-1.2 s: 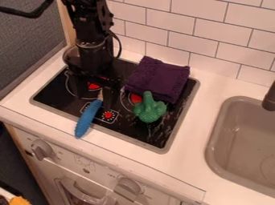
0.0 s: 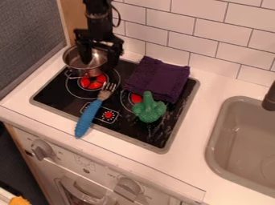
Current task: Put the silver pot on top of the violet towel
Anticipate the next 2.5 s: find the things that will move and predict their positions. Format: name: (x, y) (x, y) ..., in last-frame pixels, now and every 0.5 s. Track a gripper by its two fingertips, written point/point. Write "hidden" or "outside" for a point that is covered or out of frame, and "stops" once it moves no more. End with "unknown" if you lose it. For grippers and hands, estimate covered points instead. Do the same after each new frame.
silver pot: (85, 61) (83, 61) (97, 46) (140, 42) (155, 57) (158, 71)
black robot gripper: (86, 63)/(111, 68) (96, 66)/(105, 70) (116, 54)/(121, 56) (160, 53)/(164, 57) (167, 61)/(180, 69) (162, 67)/(183, 78)

